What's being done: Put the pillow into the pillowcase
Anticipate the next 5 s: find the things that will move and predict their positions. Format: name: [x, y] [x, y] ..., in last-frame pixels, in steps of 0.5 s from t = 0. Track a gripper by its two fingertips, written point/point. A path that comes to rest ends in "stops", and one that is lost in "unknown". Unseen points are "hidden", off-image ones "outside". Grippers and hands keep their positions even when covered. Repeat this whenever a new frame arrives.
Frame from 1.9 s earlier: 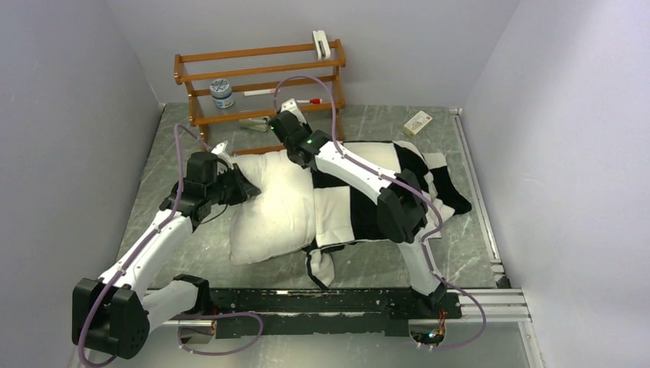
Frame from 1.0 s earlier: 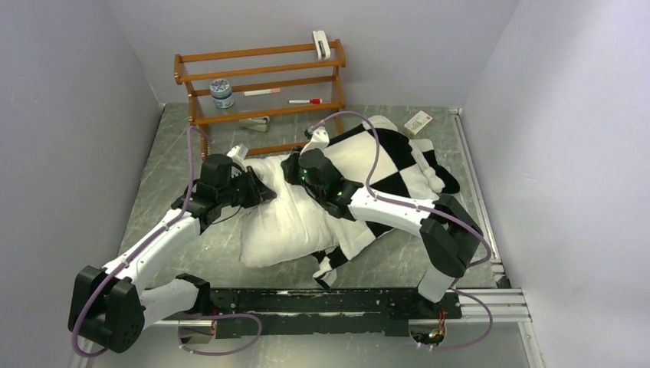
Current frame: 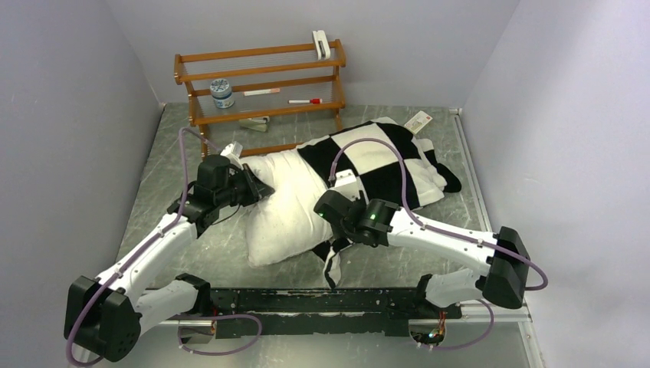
white pillow: [304, 200] [298, 198] [300, 199] [303, 199] [310, 195] [310, 188] [310, 184] [310, 181] [310, 177] stops
black and white checkered pillowcase: [374, 183] [376, 186] [377, 189] [380, 191] [386, 193] stops
robot's left gripper: [273, 191]/[273, 191] [267, 186]/[267, 186] [275, 190]/[275, 190] [278, 189]/[278, 189] [290, 181]/[290, 181] [282, 171]/[291, 166] [247, 173]/[261, 169] [256, 230]/[268, 220] [283, 247]/[293, 232] [299, 242]/[308, 224] [302, 229]/[302, 229]
robot's right gripper: [340, 224]/[356, 219] [318, 220]/[318, 219] [310, 216]/[323, 211] [292, 202]/[319, 192] [276, 237]/[295, 205] [290, 208]/[290, 208] [309, 183]/[309, 183] [315, 176]/[315, 176] [315, 174]/[315, 174] [320, 172]/[320, 172] [321, 174]/[321, 174]

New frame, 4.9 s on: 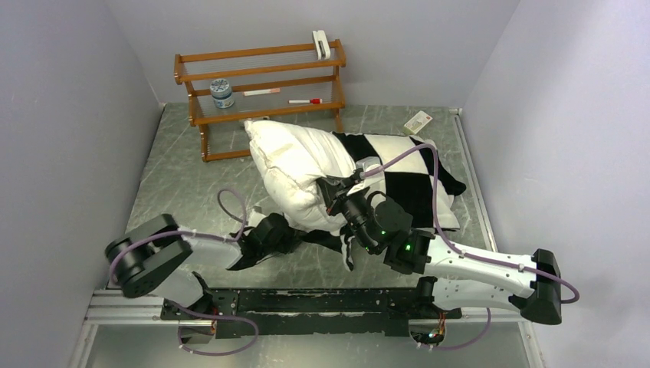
white pillow: [310, 175] [308, 170] [308, 163] [311, 158] [312, 155] [334, 120] [343, 96] [342, 91] [349, 85] [328, 85] [331, 74]
black and white checkered pillowcase: [388, 190] [386, 187] [382, 188] [380, 188] [378, 187] [338, 193] [315, 198] [329, 192] [332, 179] [305, 181] [344, 178]
robot's left gripper: [306, 232]/[306, 232] [284, 195]/[284, 195] [286, 188]/[286, 188] [291, 184]/[291, 184] [294, 183]/[294, 183] [311, 108]/[311, 108] [315, 76]/[315, 76] [309, 72]/[309, 72] [315, 89]/[315, 89] [280, 66]/[280, 66] [278, 56]/[278, 56]
robot's right gripper: [320, 173]/[321, 173] [329, 181]/[332, 180] [355, 150]/[374, 149] [367, 142]/[378, 142] [366, 148]/[380, 147] [368, 121]/[368, 121] [370, 130]/[370, 130] [368, 108]/[368, 108] [363, 102]/[363, 102] [359, 103]/[359, 103] [362, 88]/[362, 88]

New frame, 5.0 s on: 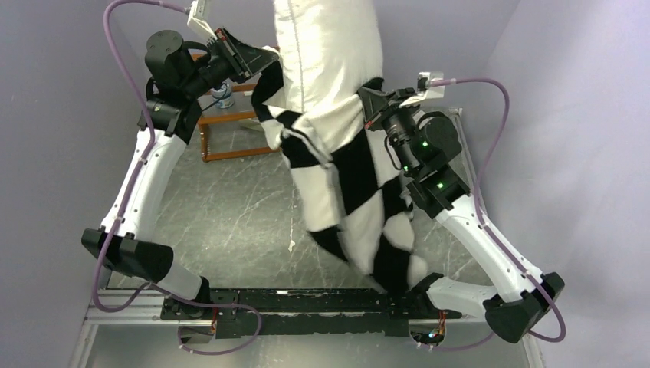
white pillow: [331, 73] [307, 66] [322, 83] [319, 114] [388, 123] [373, 92] [370, 122] [367, 122] [364, 120] [341, 101] [306, 92]
black and white checkered pillowcase: [347, 178] [309, 169] [308, 183] [313, 211] [331, 213] [305, 188] [308, 211] [306, 211] [305, 210] [314, 195] [340, 177]
robot's left gripper: [278, 55]/[278, 55] [283, 70]/[283, 70] [275, 53]/[275, 53] [286, 128]/[286, 128] [356, 133]/[356, 133] [365, 94]/[365, 94] [312, 129]/[324, 139] [277, 139]/[294, 122] [277, 133]/[290, 111] [310, 60]/[310, 60] [285, 119]/[285, 119]
robot's right gripper: [362, 88]/[362, 88] [349, 90]/[349, 90] [354, 102]/[354, 102] [360, 155]/[360, 155] [375, 162]/[375, 162] [354, 132]/[354, 132] [364, 160]/[364, 160] [362, 162]/[362, 162] [361, 163]/[361, 163] [361, 104]/[361, 104] [356, 105]/[356, 105]

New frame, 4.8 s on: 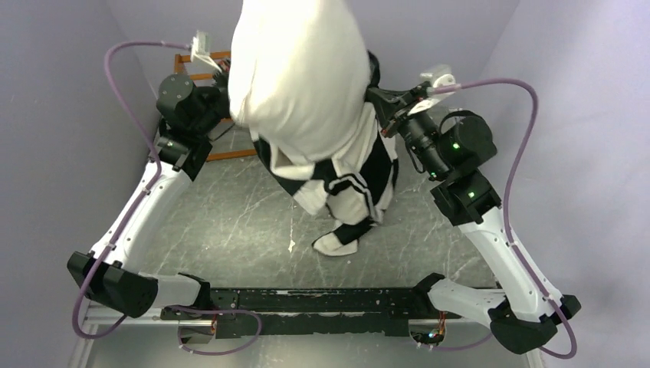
white pillow: [305, 83] [309, 109] [311, 118] [315, 113] [317, 103] [317, 91] [301, 86] [291, 77] [315, 85] [349, 89] [346, 99]
black and white checkered pillowcase: [335, 173] [352, 186] [357, 191] [357, 188] [349, 184] [337, 180] [307, 185] [319, 171] [348, 167] [366, 169] [364, 178]
robot's left gripper: [282, 76]/[282, 76] [286, 130]/[286, 130] [287, 129]/[287, 129] [290, 124]/[290, 124] [291, 121]/[291, 121] [292, 99]/[292, 99] [303, 54]/[303, 54] [309, 40]/[309, 40] [314, 69]/[314, 69] [322, 71]/[322, 71] [355, 84]/[355, 84]
robot's right gripper: [369, 88]/[369, 88] [348, 118]/[362, 115] [367, 118]/[380, 118] [364, 115]/[372, 115] [376, 109]/[386, 109] [363, 109]/[363, 109] [345, 103]/[345, 103] [342, 82]/[343, 82] [352, 64]/[352, 64] [356, 62]/[357, 62] [368, 70]/[368, 70]

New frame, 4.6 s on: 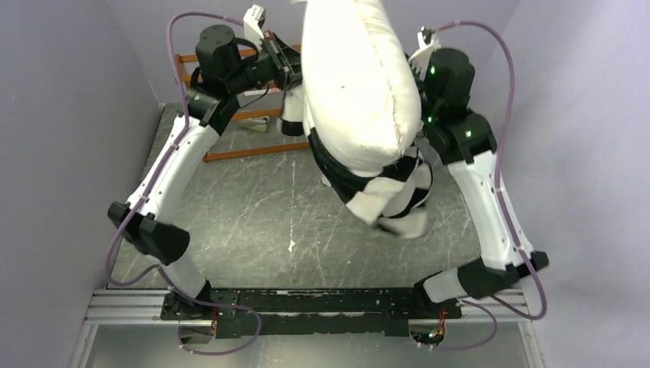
white pillow: [359, 89] [341, 103] [323, 116] [311, 128] [328, 132] [337, 118] [341, 106] [346, 107] [352, 110] [329, 85] [347, 72]
black and white checkered pillowcase: [370, 170] [362, 182] [354, 194] [346, 203] [338, 203] [335, 202] [336, 201] [338, 201] [338, 201] [299, 189] [347, 184]
robot's left gripper: [325, 65]/[325, 65] [352, 70]/[352, 70] [326, 99]/[326, 99] [299, 76]/[299, 76] [323, 104]/[330, 101] [256, 79]/[275, 75] [259, 156]/[276, 149] [269, 137]/[280, 129] [299, 141]/[305, 137] [309, 83]/[309, 83] [344, 86]/[344, 86]
robot's right gripper: [352, 81]/[352, 81] [371, 66]/[371, 66] [345, 101]/[345, 101] [332, 121]/[332, 121] [345, 149]/[345, 149] [362, 141]/[362, 141] [363, 141]/[363, 141] [364, 142]/[364, 142] [365, 142]/[365, 142] [344, 127]/[344, 127] [377, 81]/[377, 81]

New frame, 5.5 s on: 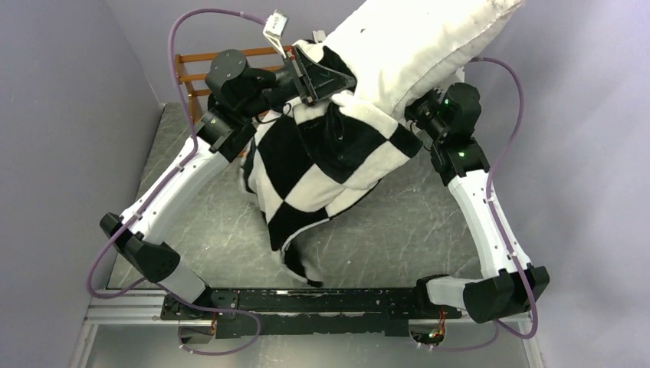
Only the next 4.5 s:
white pillow: [398, 63] [365, 76] [344, 78] [340, 77] [347, 77] [368, 86] [360, 84] [359, 72] [359, 110] [371, 116]
black and white checkered pillowcase: [322, 163] [318, 183] [325, 178] [330, 178] [332, 185] [323, 195] [344, 190] [345, 175] [335, 194] [333, 201]
robot's left gripper: [354, 81]/[354, 81] [322, 80]/[322, 80] [311, 91]/[311, 91] [329, 111]/[329, 111] [334, 112]/[334, 112] [332, 108]/[332, 108] [326, 103]/[326, 103] [325, 77]/[325, 77] [305, 168]/[305, 168] [319, 135]/[319, 135]
robot's right gripper: [381, 88]/[381, 88] [363, 94]/[363, 94] [383, 93]/[383, 93] [383, 79]/[383, 79] [375, 68]/[375, 68] [386, 109]/[386, 109] [379, 85]/[379, 85] [390, 65]/[390, 65] [385, 147]/[385, 147] [394, 139]/[394, 139]

